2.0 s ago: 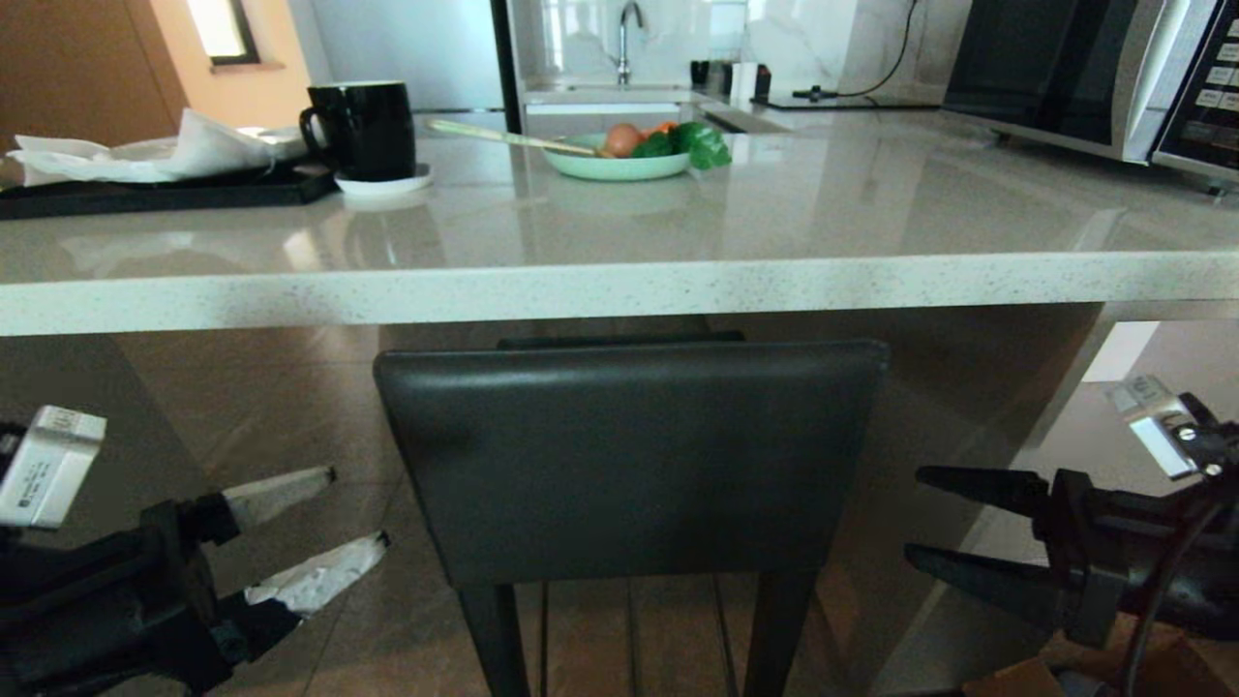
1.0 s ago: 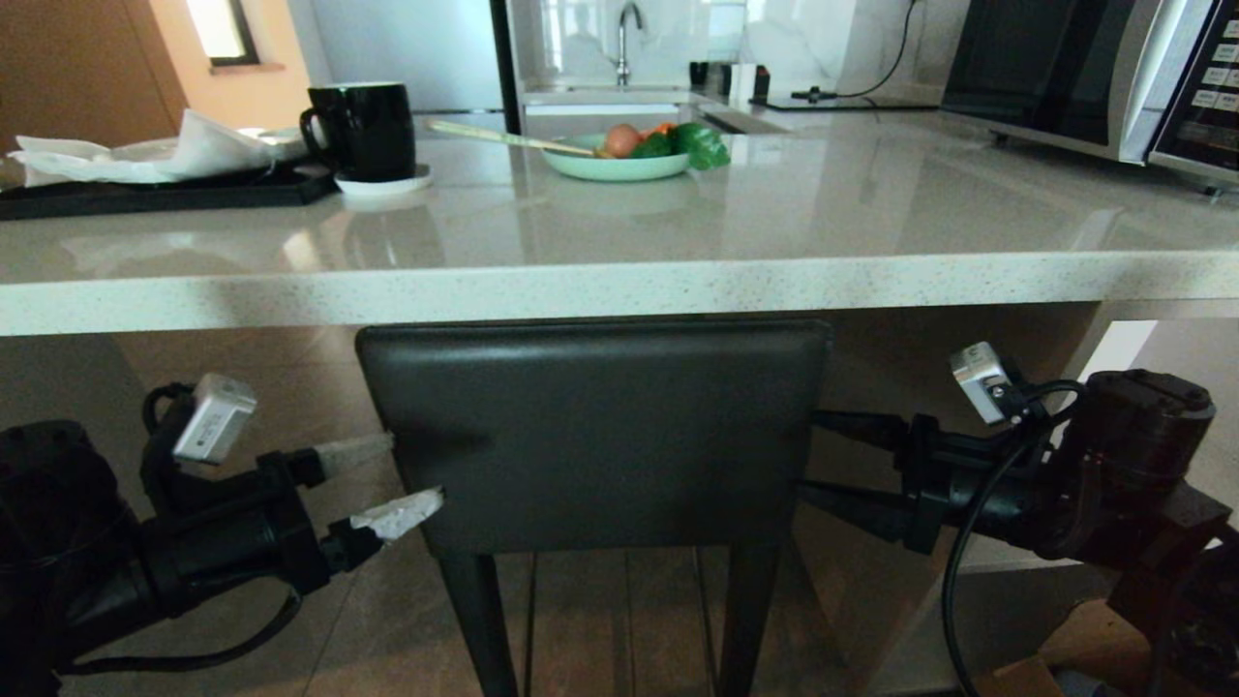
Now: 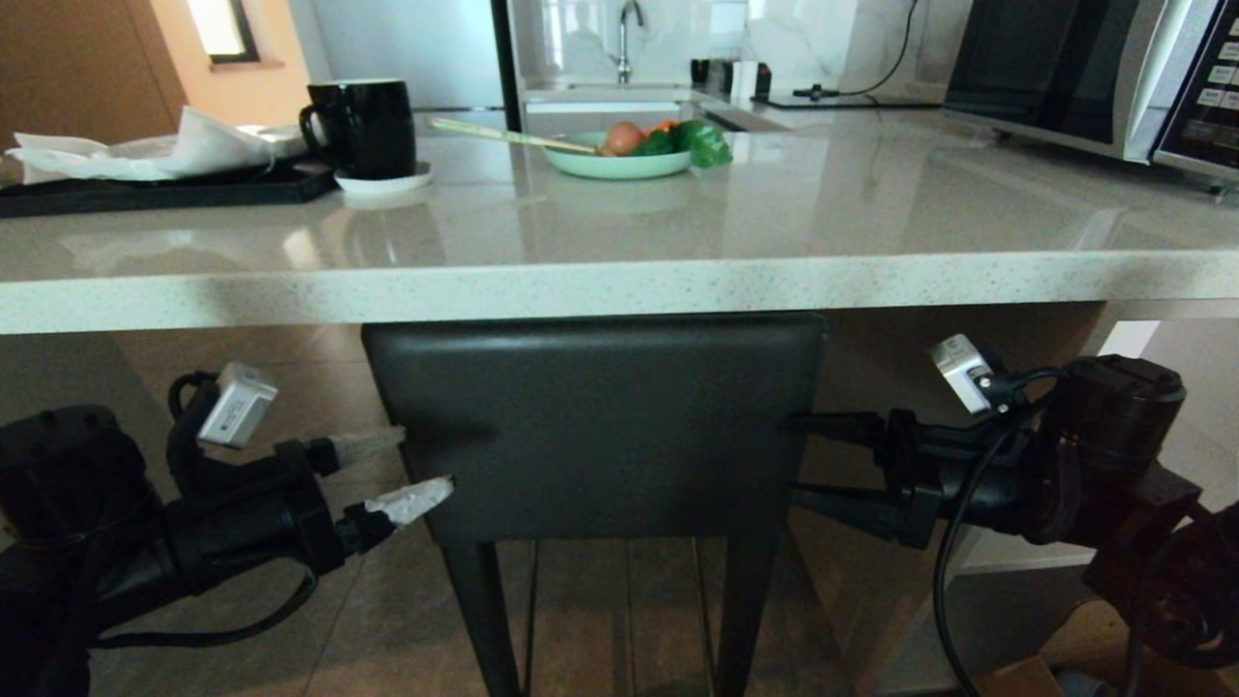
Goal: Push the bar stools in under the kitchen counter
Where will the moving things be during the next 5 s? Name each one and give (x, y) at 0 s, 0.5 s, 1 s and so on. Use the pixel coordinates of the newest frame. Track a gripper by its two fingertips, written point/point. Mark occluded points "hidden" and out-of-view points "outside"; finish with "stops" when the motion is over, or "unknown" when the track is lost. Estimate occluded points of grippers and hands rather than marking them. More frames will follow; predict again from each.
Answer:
robot's left gripper: (404, 414)/(450, 464) (404, 417)/(450, 467) (416, 400)/(461, 448) (433, 402)/(475, 454) (319, 415)/(362, 460) (339, 392)/(357, 454) (374, 372)/(390, 424) (443, 377)/(457, 435) (459, 392)/(484, 454) (448, 390)/(480, 449) (446, 396)/(479, 455)
robot's right gripper: (791, 470)/(798, 393) (846, 464)/(850, 391) (792, 436)/(797, 367) (763, 460)/(766, 386) (763, 457)/(768, 384) (762, 459)/(767, 387) (756, 459)/(761, 386) (748, 465)/(754, 391) stops

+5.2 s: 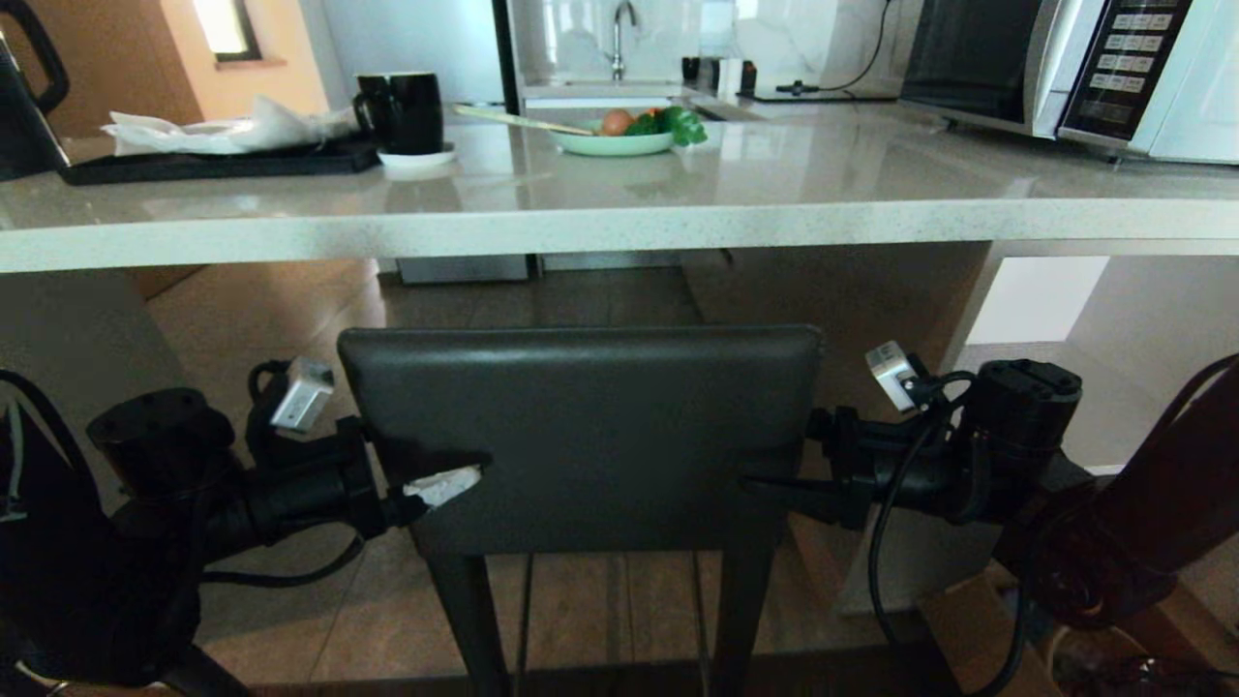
dark leather bar stool: (68, 639) (104, 590) (120, 558) (135, 536) (143, 523) stops
robot's left gripper: (447, 395)/(480, 455) (449, 399)/(483, 465) (449, 396)/(482, 463) (448, 395)/(481, 461) (448, 394)/(481, 461) (442, 397)/(479, 461) (384, 407)/(446, 448) (355, 426)/(411, 483) (87, 330)/(202, 324) outside/(56, 441) outside
robot's right gripper: (739, 471)/(746, 396) (743, 470)/(749, 392) (745, 472)/(751, 393) (746, 473)/(751, 393) (746, 474)/(751, 394) (754, 462)/(761, 388) (800, 423)/(827, 372) (870, 433)/(886, 380) (973, 276)/(1045, 277) (1182, 260)/outside outside

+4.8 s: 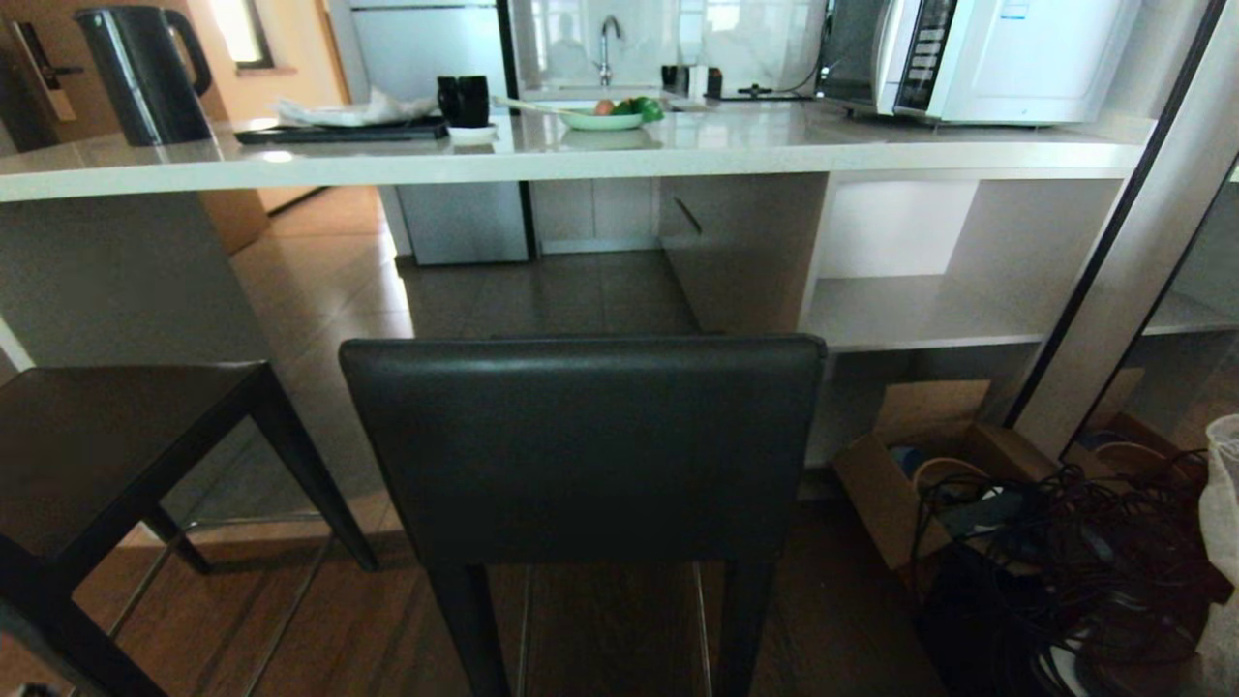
dark leather bar stool: (589, 509) (589, 509) (589, 509) (589, 509) (589, 509) (588, 511) (587, 530) (600, 535) (614, 540) (700, 542) (819, 542)
dark leather bar stool: (143, 523) (143, 523) (143, 523) (143, 523) (143, 523) (143, 523) (136, 534) (136, 538) (136, 542) (151, 545) (176, 546)
robot's left gripper: outside/(26, 674) outside outside outside outside outside stops

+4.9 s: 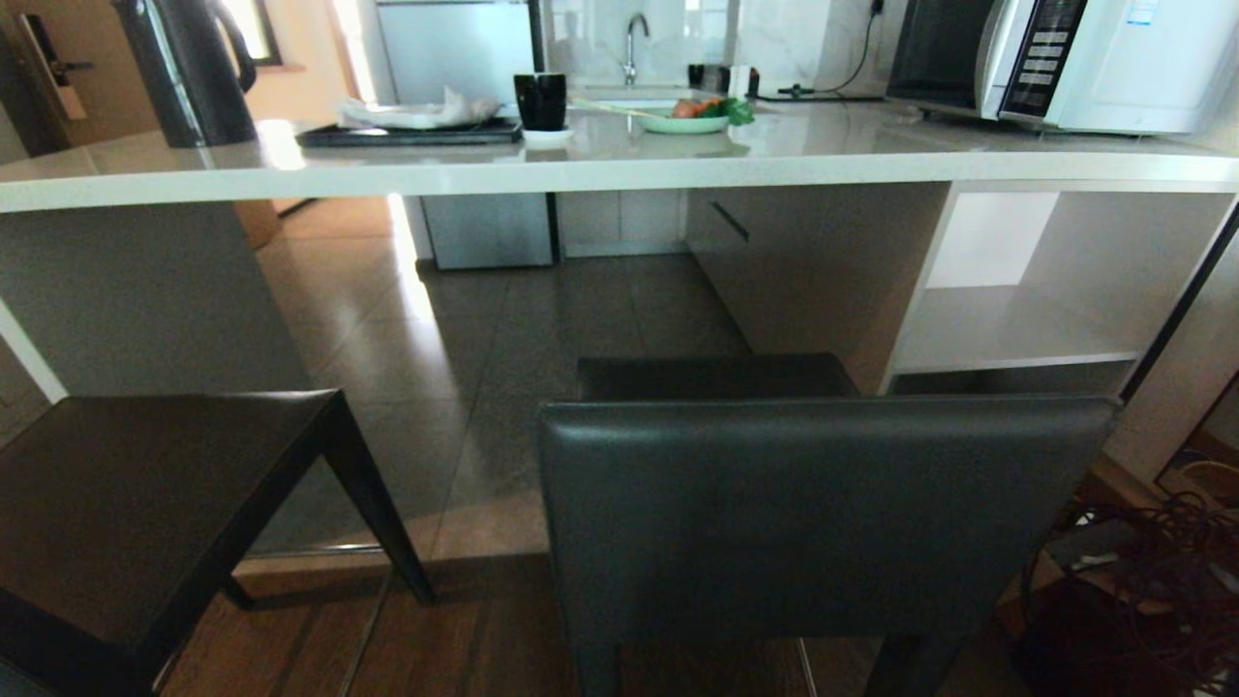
dark leather bar stool: (798, 542) (870, 539) (859, 529) (849, 516) (849, 508) (920, 507) (976, 504) (1012, 499) (1044, 494) (1073, 488) (1090, 488)
dark leather bar stool: (170, 546) (190, 546) (190, 542) (195, 540) (200, 538) (227, 542) (266, 545) (329, 550) (413, 554) (540, 554) (616, 554)

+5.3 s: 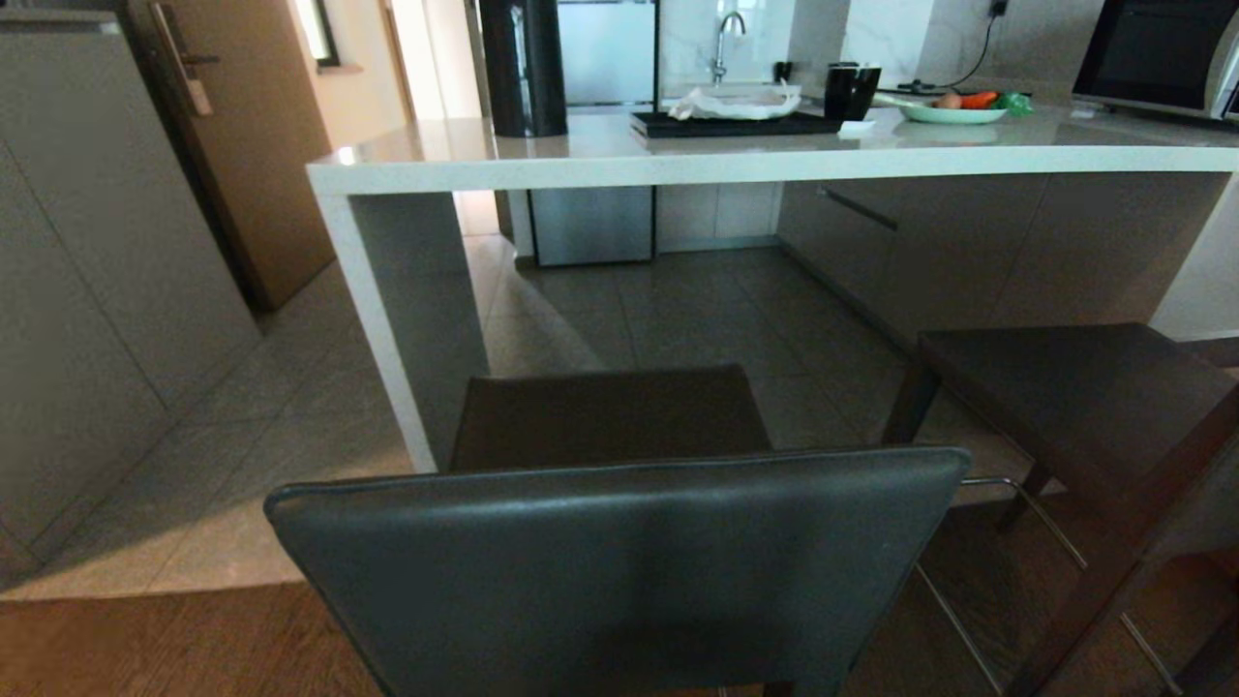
dark leather bar stool: (616, 554) (616, 554) (616, 554) (616, 554) (616, 554) (615, 552) (610, 543) (615, 533) (619, 524) (616, 517) (605, 514)
robot's left gripper: outside outside outside (37, 631)/(42, 632) (275, 463)/(278, 463) (342, 484)/(345, 484) (370, 494)/(373, 495) (414, 484)/(417, 485) (442, 459)/(445, 460) (444, 430)/(447, 430) (431, 435)/(434, 435)
robot's right gripper: outside outside outside (1237, 478)/outside (999, 407)/(1001, 406) (880, 408)/(882, 407) (823, 414)/(825, 413) (773, 365)/(775, 364) (776, 379)/(778, 378) (775, 391)/(777, 390) (767, 373)/(769, 372)

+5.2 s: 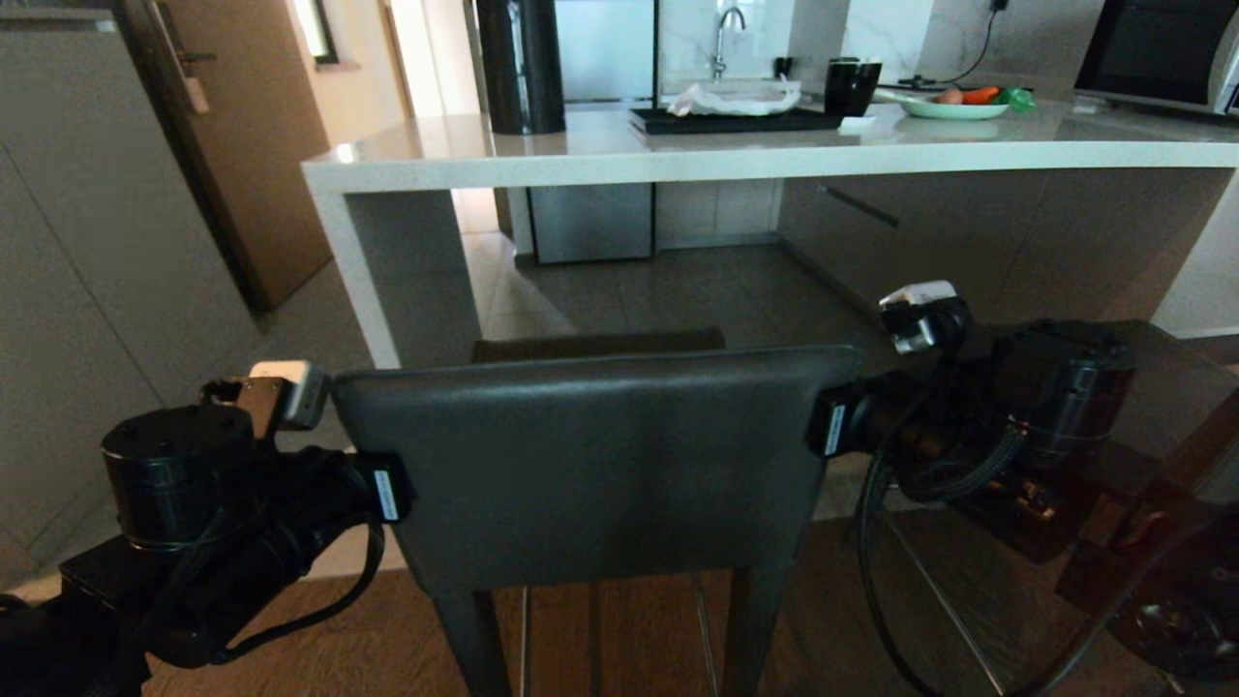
dark leather bar stool: (1090, 488) (1097, 501) (1105, 518) (1120, 552) (1132, 579) (1147, 610) (1152, 620) stops
robot's left gripper: (423, 436)/(426, 436) (421, 432)/(424, 432) (420, 430)/(423, 430) (421, 424)/(424, 424) (422, 421)/(425, 421) (423, 419)/(426, 420) (418, 420)/(421, 420) (368, 427)/(371, 427) (295, 465)/(298, 466) (142, 491)/(146, 491) outside
robot's right gripper: (766, 353)/(768, 353) (774, 354)/(776, 354) (775, 356)/(776, 355) (774, 353)/(776, 353) (773, 351)/(775, 351) (773, 351)/(775, 351) (776, 353)/(778, 352) (810, 374)/(812, 373) (863, 375)/(865, 375) (1013, 368)/(1015, 368) outside

